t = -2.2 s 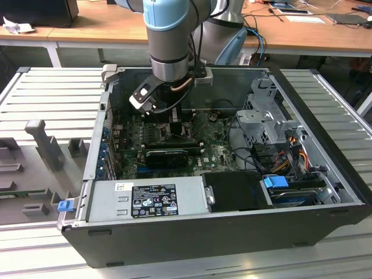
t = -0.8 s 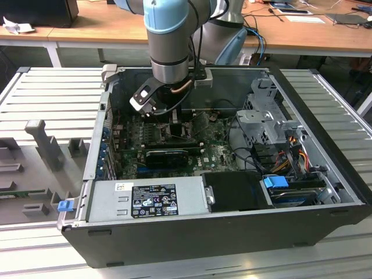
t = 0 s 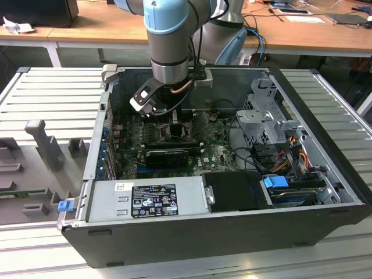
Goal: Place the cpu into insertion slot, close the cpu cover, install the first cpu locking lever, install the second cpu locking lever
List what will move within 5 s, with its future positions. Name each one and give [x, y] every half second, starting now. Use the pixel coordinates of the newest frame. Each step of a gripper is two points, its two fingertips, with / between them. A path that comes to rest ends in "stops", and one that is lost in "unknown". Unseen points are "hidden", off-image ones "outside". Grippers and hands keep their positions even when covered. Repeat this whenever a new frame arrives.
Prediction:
gripper: [177, 140]/[175, 128] [177, 141]/[175, 127] [177, 139]/[175, 125] [177, 136]/[176, 127] [176, 131]/[176, 130] [175, 130]/[175, 130] [176, 127]/[176, 127] [179, 127]/[179, 127] [179, 126]/[179, 126] [179, 125]/[179, 125] [179, 123]/[179, 123]

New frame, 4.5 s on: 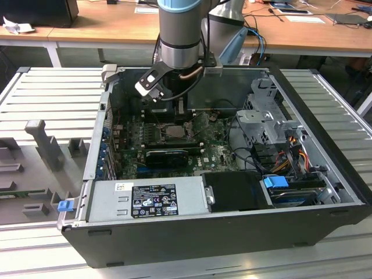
gripper: [179, 125]/[179, 125] [179, 123]/[179, 123] [180, 122]/[180, 122] [181, 121]/[181, 121] [182, 120]/[182, 120] [183, 119]/[183, 119] [185, 118]/[185, 117] [186, 116]/[186, 116] [188, 116]/[188, 115] [192, 115]/[192, 115] [199, 115]/[199, 115]

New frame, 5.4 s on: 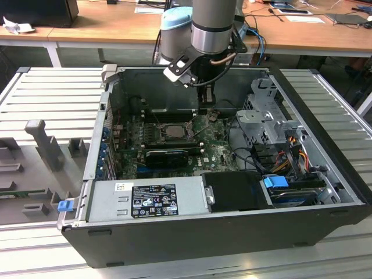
gripper: [204, 115]/[204, 115] [206, 115]/[206, 115] [207, 116]/[207, 116] [209, 116]/[209, 116] [213, 117]/[213, 116] [215, 119]/[215, 119] [214, 120]/[214, 120] [211, 120]/[211, 120] [210, 120]/[210, 120] [208, 120]/[208, 120] [203, 120]/[203, 120]

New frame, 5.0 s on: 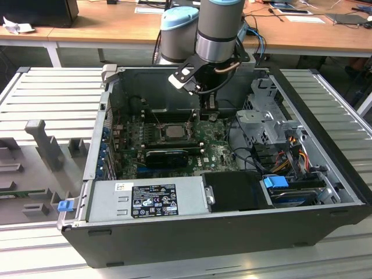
metal CPU socket cover: [192, 121] [190, 121] [186, 123] [181, 127] [176, 131] stops
gripper: [203, 120]/[203, 120] [199, 121]/[199, 120] [195, 121]/[195, 121] [193, 122]/[193, 121] [192, 124]/[192, 124] [188, 126]/[188, 125] [183, 128]/[183, 128] [180, 128]/[180, 128] [177, 129]/[177, 128] stops

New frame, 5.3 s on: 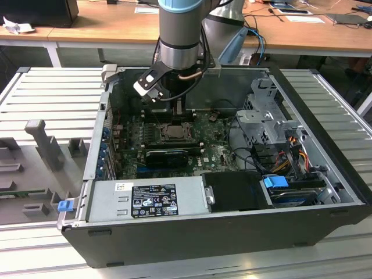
gripper: [176, 126]/[176, 125] [176, 124]/[176, 124] [176, 123]/[176, 122] [177, 118]/[177, 118] [177, 112]/[177, 111] stops

